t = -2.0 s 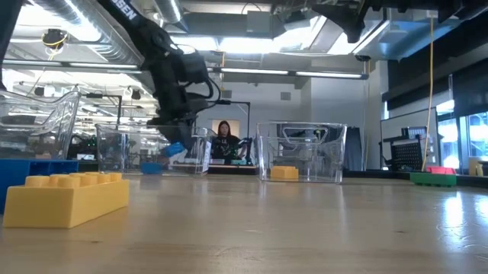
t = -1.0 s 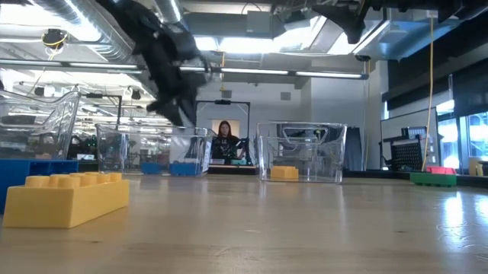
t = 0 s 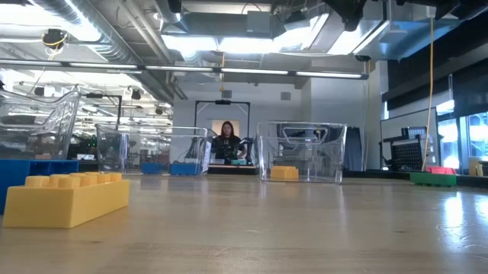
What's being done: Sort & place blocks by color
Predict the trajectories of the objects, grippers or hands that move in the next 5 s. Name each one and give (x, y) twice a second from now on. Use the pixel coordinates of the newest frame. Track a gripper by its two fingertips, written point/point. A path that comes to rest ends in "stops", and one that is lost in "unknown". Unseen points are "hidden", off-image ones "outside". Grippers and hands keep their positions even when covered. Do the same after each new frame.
blue brick: (27, 185) (27, 185) (27, 185) (27, 185) (27, 185) (27, 185) (47, 183) (66, 181) (85, 179) (159, 178) (159, 178)
long yellow brick: (66, 199) (66, 199) (66, 199) (66, 199) (66, 199) (66, 199) (74, 199) (82, 199) (90, 199) (121, 201) (121, 201)
robot's left gripper: outside outside (176, 7)/outside (150, 43)/(176, 18) (75, 120)/(114, 119) (59, 125)/(103, 131) (43, 148)/(88, 158) (51, 157)/(97, 165) (107, 162)/(152, 163) (167, 155)/(205, 153) (155, 159)/(191, 161)
robot's right gripper: outside outside outside outside/(312, 16) outside/(312, 22) stops

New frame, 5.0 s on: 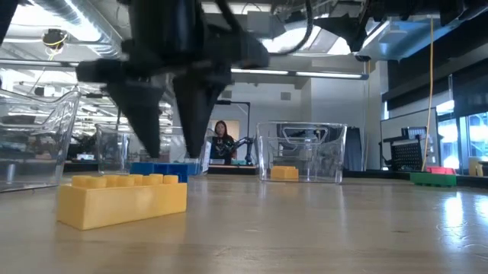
blue brick: (159, 178) (159, 178) (161, 137) (163, 96) (165, 56) (197, 37) (200, 29) (200, 30) (162, 88) (158, 128) (159, 145)
robot's left gripper: (155, 159)/(191, 161) (155, 184)/(192, 189) (161, 195)/(188, 199) (180, 142)/(190, 142) (177, 65)/(181, 63) (212, 36)/(213, 27) (213, 30)/(213, 21) (213, 32)/(214, 24) (166, 96)/(170, 95) (162, 142)/(166, 141) (161, 154)/(166, 154)
robot's right gripper: outside/(312, 23) outside/(312, 23) outside/(312, 23) outside/(312, 23) outside/(314, 32) outside/(312, 10) outside/(313, 3) outside/(313, 3) outside/(313, 3) outside/(314, 7) outside/(314, 8)

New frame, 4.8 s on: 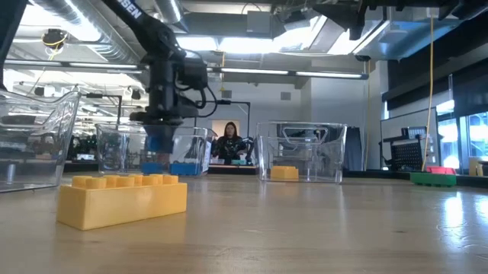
blue brick: (159, 144) (160, 148) (160, 148) (159, 148) (159, 148) (159, 154) stops
robot's left gripper: (162, 151)/(167, 151) (160, 154)/(167, 154) (164, 153)/(171, 153) (162, 154)/(169, 153) (161, 153)/(168, 153) (158, 153)/(170, 153) (160, 141)/(174, 140) (202, 55)/(211, 41) outside outside outside

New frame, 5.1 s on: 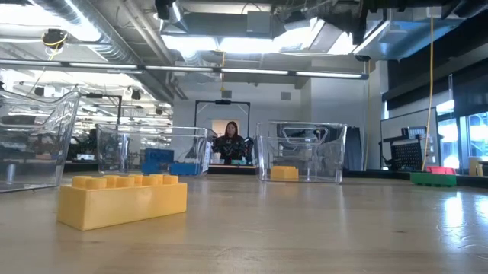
green brick: (433, 179) (433, 179) (433, 179) (433, 179) (433, 179) (403, 138) (373, 98) (348, 67) (326, 44) (307, 31) (279, 8)
robot's right gripper: outside/(314, 20) (385, 107)/(414, 110) (423, 172)/(454, 166) (413, 178)/(447, 175) (408, 184)/(438, 184) (412, 164)/(422, 165) (362, 94)/(369, 101) (336, 54)/(339, 65) (319, 37)/(321, 49) (300, 28)/(301, 41) outside/(270, 9)

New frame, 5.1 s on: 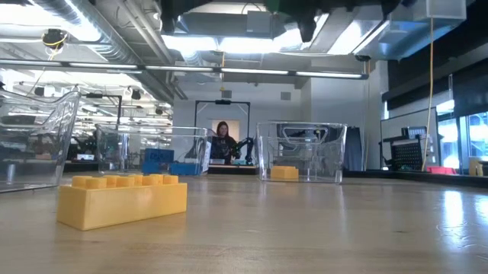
robot's left gripper: outside outside outside outside outside outside outside (48, 1)/outside outside outside outside
robot's right gripper: outside/(266, 2) outside outside outside outside/(286, 27) outside/(304, 15) outside/(302, 9) outside/(302, 10) stops

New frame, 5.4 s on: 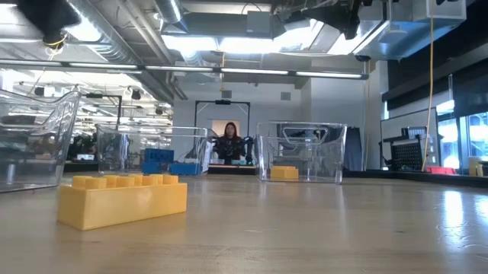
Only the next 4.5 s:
yellow brick: hidden hidden hidden hidden hidden hidden hidden hidden (354, 90) (289, 43)
robot's left gripper: (63, 34)/outside outside outside outside outside outside outside outside outside outside
robot's right gripper: outside/(303, 14) outside/(303, 14) outside/(303, 14) outside/(345, 44) outside outside outside outside (389, 115)/(391, 134) (272, 33)/(273, 52)

